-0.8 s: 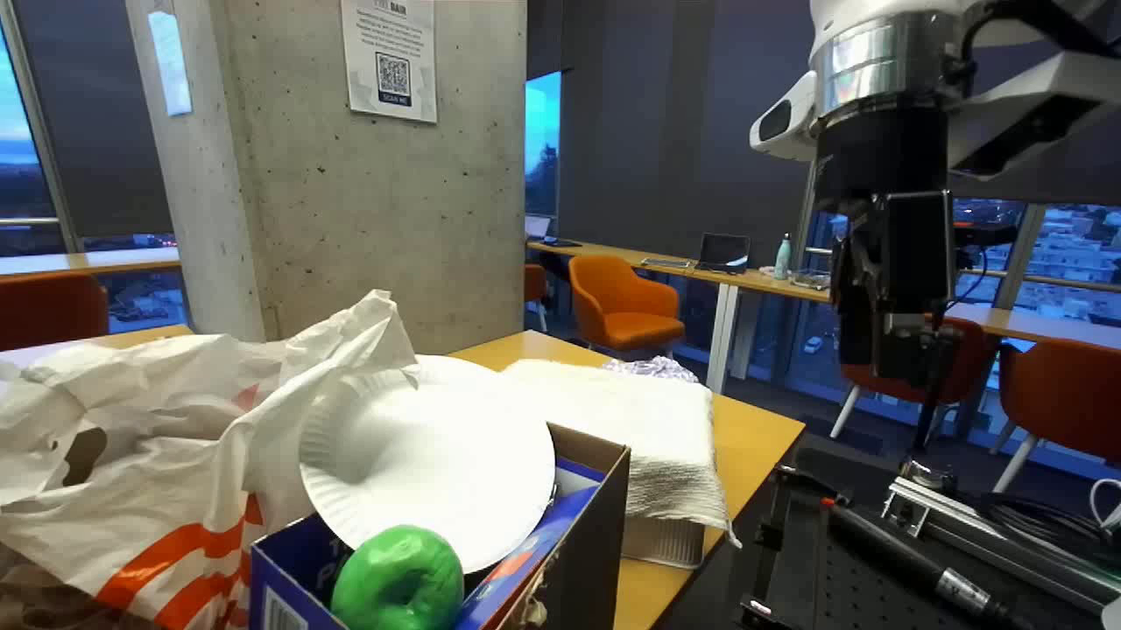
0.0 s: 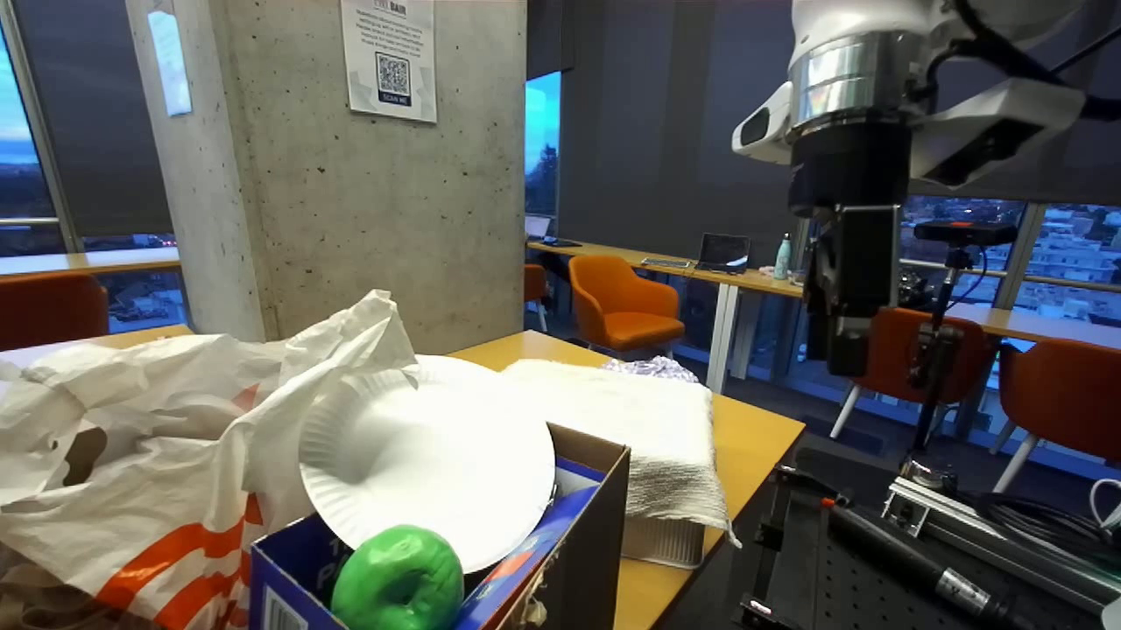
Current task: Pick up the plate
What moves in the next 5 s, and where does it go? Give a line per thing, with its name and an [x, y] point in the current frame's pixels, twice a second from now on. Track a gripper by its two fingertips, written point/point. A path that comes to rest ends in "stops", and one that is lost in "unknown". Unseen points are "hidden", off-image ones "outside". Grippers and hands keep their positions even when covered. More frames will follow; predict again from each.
white paper plate: [427, 464] [427, 464] [427, 464] [427, 464] [427, 464] [419, 466] [412, 445] [420, 386] [453, 334] [454, 344] [424, 355]
green toy donut: [398, 585] [398, 585] [398, 585] [398, 585] [398, 585] [400, 582] [390, 595] [364, 626] hidden hidden hidden
gripper: [822, 360]/[846, 376] [663, 354]/[659, 376] [552, 306]/[545, 324] [510, 342]/[509, 364] [477, 372]/[475, 395] [453, 380]/[452, 390] [448, 377]/[448, 377] [465, 307]/[465, 307] [515, 259]/[515, 259] [512, 287]/[512, 286] [483, 290]/[483, 289]

